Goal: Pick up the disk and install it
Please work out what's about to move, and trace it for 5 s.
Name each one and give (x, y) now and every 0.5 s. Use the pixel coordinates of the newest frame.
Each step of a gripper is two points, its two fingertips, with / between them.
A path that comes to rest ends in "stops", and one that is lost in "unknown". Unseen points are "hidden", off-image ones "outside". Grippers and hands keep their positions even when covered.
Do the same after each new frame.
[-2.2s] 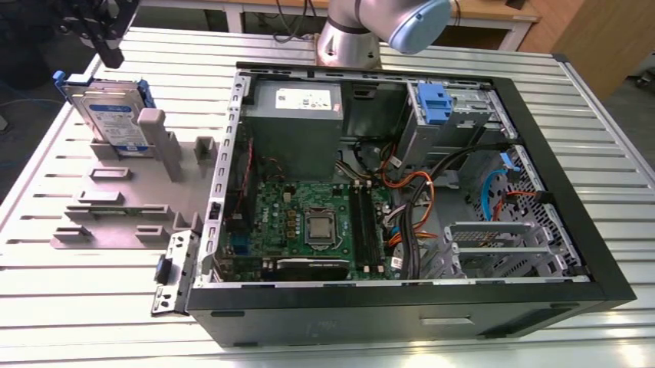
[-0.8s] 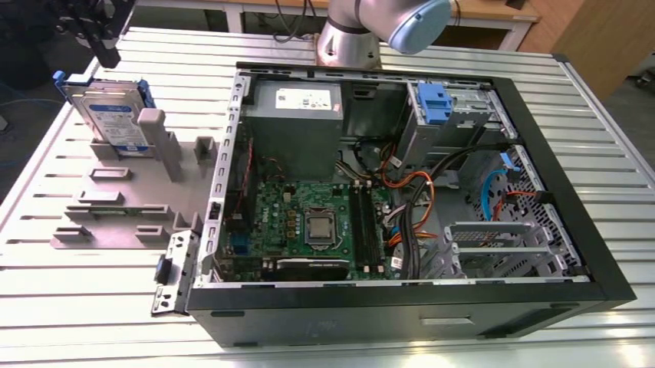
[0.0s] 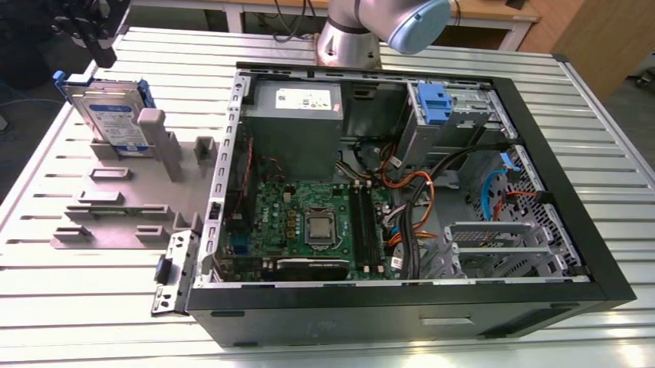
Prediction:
gripper: (113, 64)/(112, 64) (110, 64)/(109, 64) (107, 64)/(106, 64) (104, 64)/(104, 64) (104, 64)/(104, 64) (104, 64)/(104, 64) (101, 63)/(100, 63) (92, 60)/(92, 60) (86, 57)/(85, 56) (78, 51)/(78, 51) (69, 48)/(69, 48)

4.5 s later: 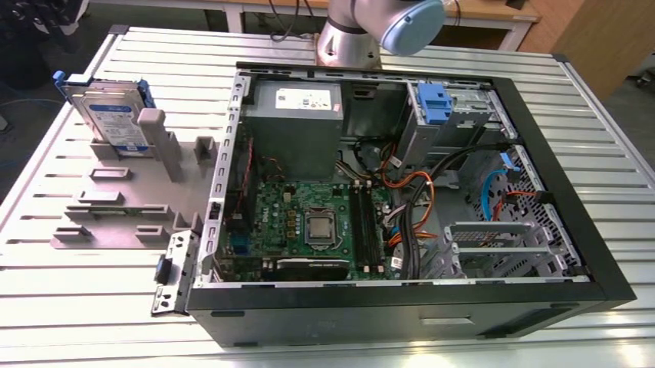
gripper: (78, 51)/(78, 51) (69, 48)/(69, 48) (62, 46)/(62, 46) stops

